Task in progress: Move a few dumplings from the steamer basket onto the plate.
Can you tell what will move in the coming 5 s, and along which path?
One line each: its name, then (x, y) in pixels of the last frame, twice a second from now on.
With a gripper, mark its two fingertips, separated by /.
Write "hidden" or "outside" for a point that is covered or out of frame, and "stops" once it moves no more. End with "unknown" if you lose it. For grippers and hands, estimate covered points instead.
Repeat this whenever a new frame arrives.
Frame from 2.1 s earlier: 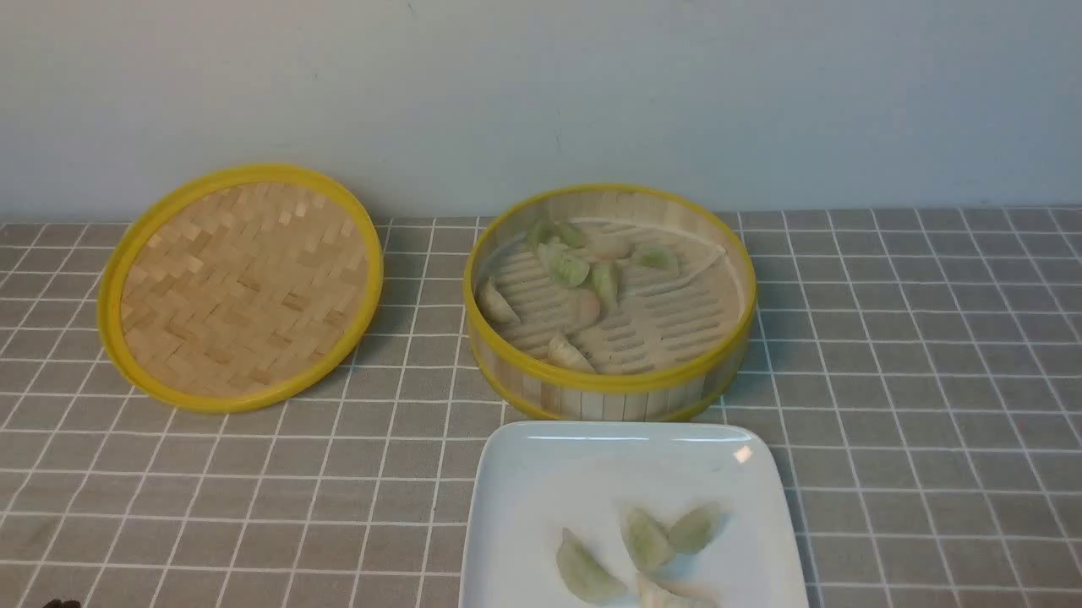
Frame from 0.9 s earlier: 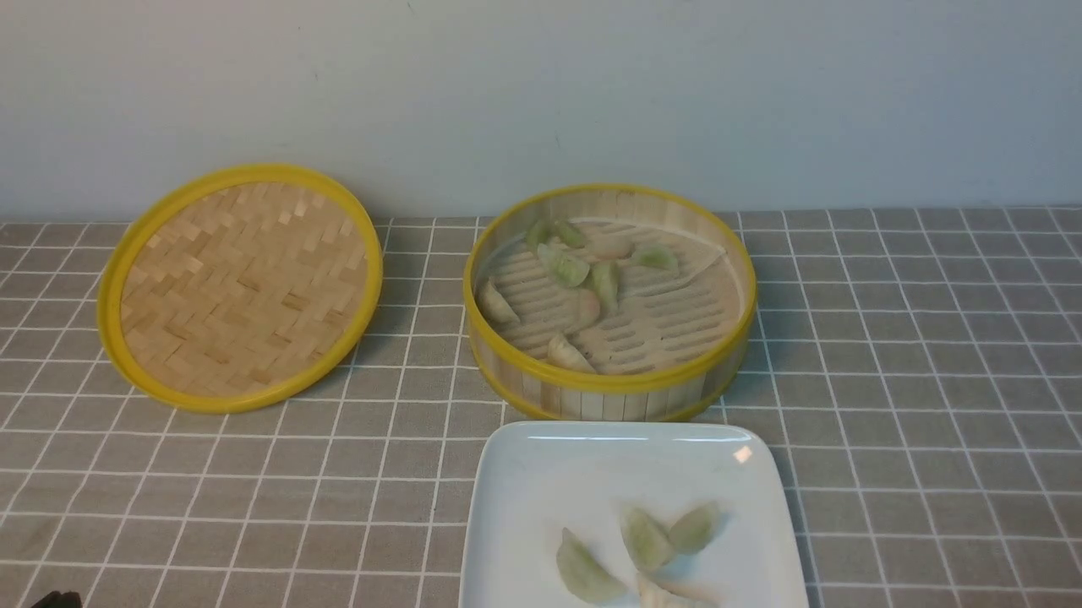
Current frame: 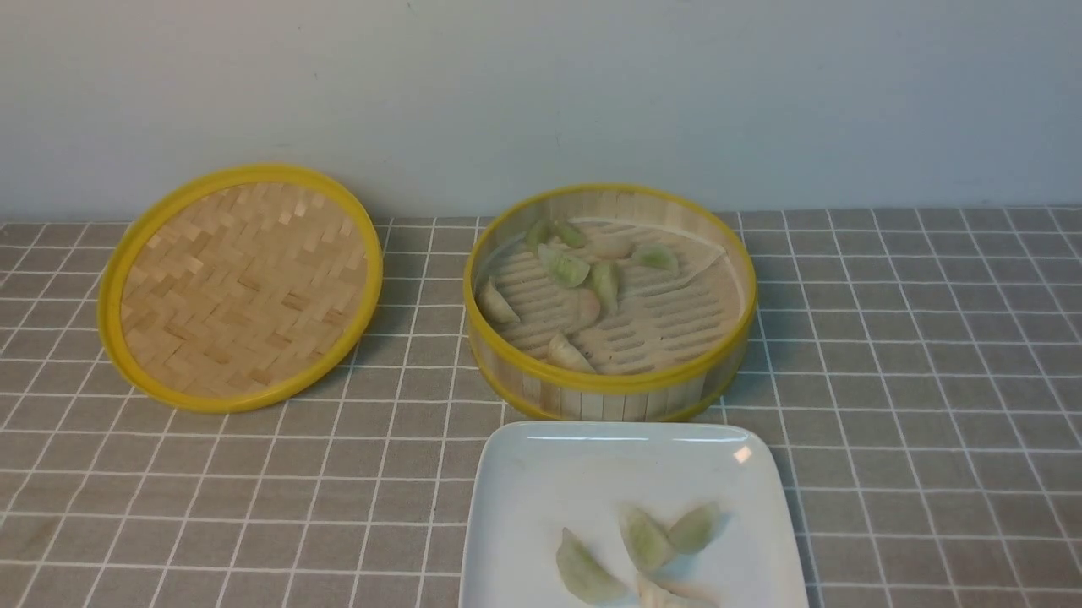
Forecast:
white dumpling: (570, 355) (570, 355) (570, 355) (570, 355) (570, 355) hidden hidden (509, 328) (511, 517) (527, 573) (527, 573)
robot's left gripper: outside (249, 276)/(249, 276) (453, 248)/(453, 248) (531, 257)/(542, 263) (546, 302)/(596, 330) (550, 343)/(592, 365) (574, 294)/(592, 304) (515, 292)/(537, 303) (514, 496)/(536, 513) (514, 434)/(539, 454) (321, 344)/(321, 344)
robot's right gripper: outside outside outside outside outside outside outside outside outside (1055, 370)/(1056, 370) (793, 211)/(796, 211)

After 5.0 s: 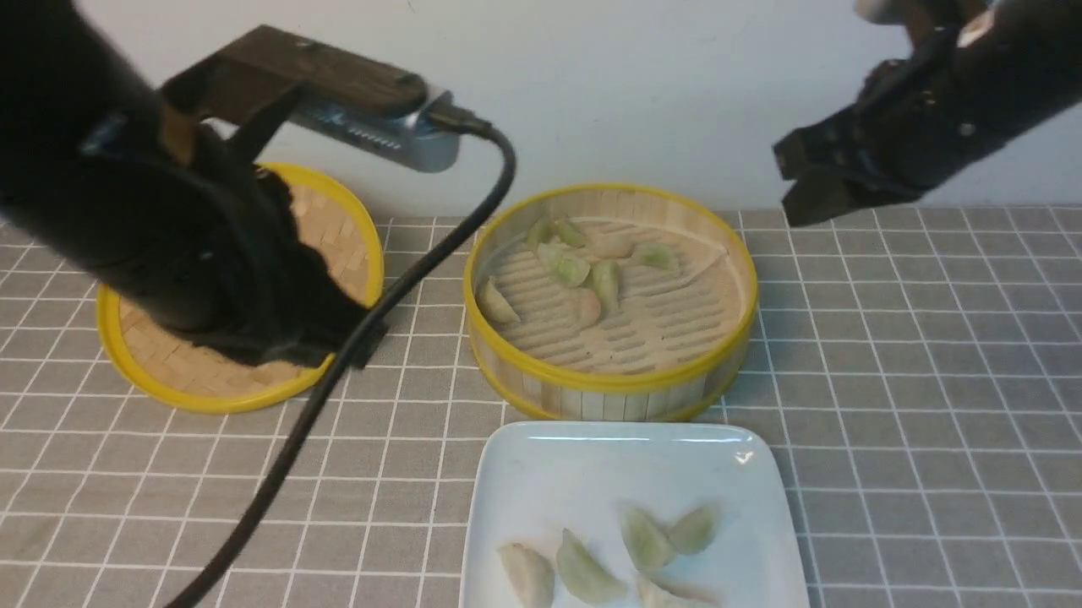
green dumpling: (605, 284) (605, 284) (607, 289) (641, 292) (676, 295) (704, 351) (722, 485) (744, 505) stops
green dumpling: (565, 265) (565, 265) (565, 265) (594, 268) (623, 272) (646, 324) (659, 449) (663, 497) stops
robot's left gripper: (321, 344)/(321, 344) (139, 391)/(139, 391) (96, 386)/(96, 386) (93, 387)/(93, 387) (93, 387)/(93, 387) (93, 387)/(93, 387) (93, 387)/(93, 387) (93, 386)/(93, 386) (128, 319)/(128, 319) (176, 202)/(176, 202) (184, 239)/(184, 239)
robot's right gripper: (793, 211)/(796, 211) (615, 225)/(649, 217) (584, 283)/(623, 273) (608, 259)/(635, 253) (643, 272)/(673, 265) (718, 383)/(750, 374) (701, 467)/(731, 458) (702, 490)/(744, 476) (889, 263)/(890, 263) outside outside

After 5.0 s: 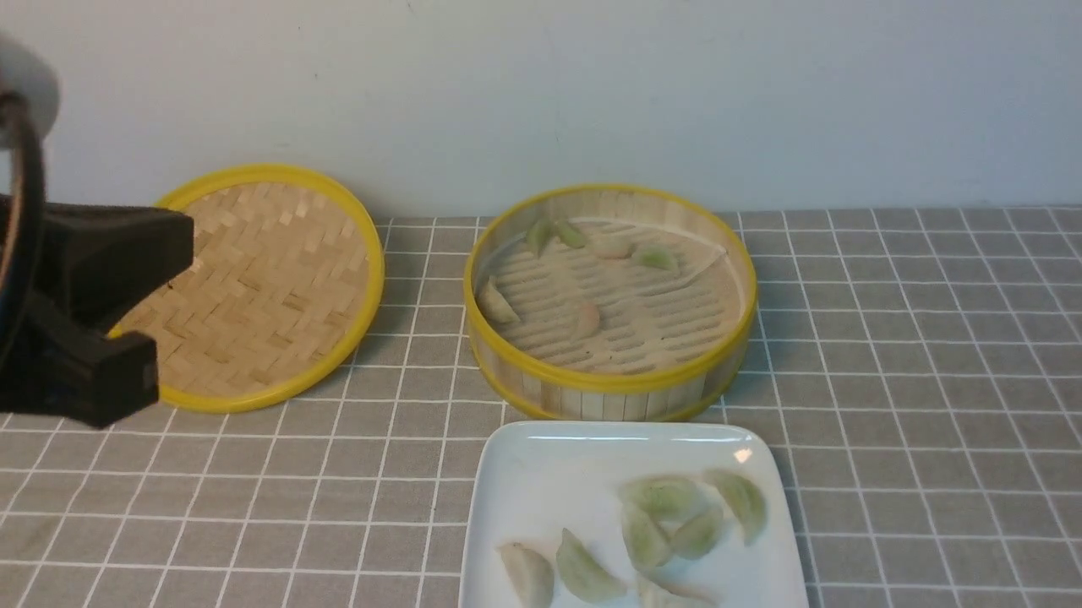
robot's left gripper: (184, 239)/(184, 239) (155, 281)/(155, 281) (156, 298)/(156, 298) (62, 503)/(62, 503) outside stops

